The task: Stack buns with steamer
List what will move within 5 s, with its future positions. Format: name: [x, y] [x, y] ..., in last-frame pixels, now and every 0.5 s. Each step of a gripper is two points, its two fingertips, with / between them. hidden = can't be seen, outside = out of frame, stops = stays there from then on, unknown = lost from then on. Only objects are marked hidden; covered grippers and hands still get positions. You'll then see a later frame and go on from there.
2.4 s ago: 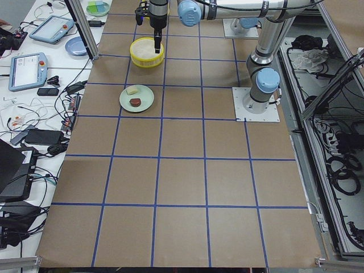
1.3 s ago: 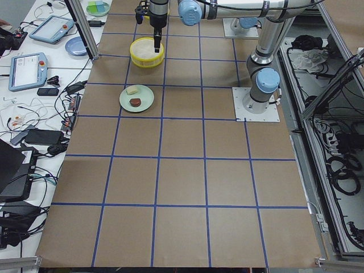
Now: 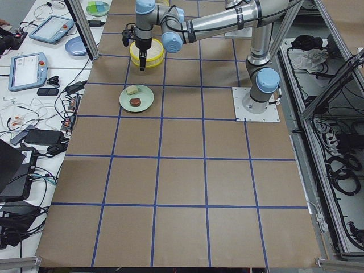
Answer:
pale yellow bun: [132, 90] [132, 90] [132, 90] [131, 89] [129, 88] [129, 72] [131, 54] [139, 51] [142, 51] stops
yellow steamer tier: [155, 10] [155, 9] [155, 9] [155, 8] [156, 8] [156, 5] [155, 2] [153, 4] stops
left gripper: [142, 71]/[143, 67] [138, 80]/[139, 76] [135, 90]/[135, 85] [132, 94]/[132, 89] [130, 90]/[130, 86] [130, 73]/[131, 69] [133, 56]/[134, 52] [141, 53]/[142, 49] [143, 53]/[144, 50] [143, 55]/[144, 52] [142, 57]/[143, 54]

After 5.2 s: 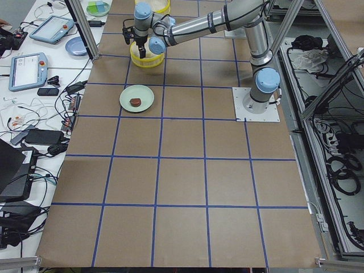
brown bun: [135, 102] [135, 102] [135, 102] [135, 102] [135, 102] [133, 100] [133, 86] [134, 68] [136, 49] [140, 47] [145, 47]
yellow steamer tier: [152, 6] [148, 18] [146, 28] [146, 35] [146, 42] stops
left gripper: [142, 58]/[143, 55] [135, 77]/[136, 73] [133, 89]/[134, 85] [134, 98]/[135, 92] [135, 106]/[136, 100] [133, 103]/[134, 98] [133, 89]/[134, 84] [135, 71]/[136, 66] [137, 52]/[138, 47] [141, 50]/[142, 45] [146, 50]/[147, 45]
right gripper: outside [150, 15]/[150, 13] [150, 19]/[150, 16] [150, 25]/[150, 23] [150, 32]/[150, 29] [150, 33]/[150, 30] outside outside outside outside outside

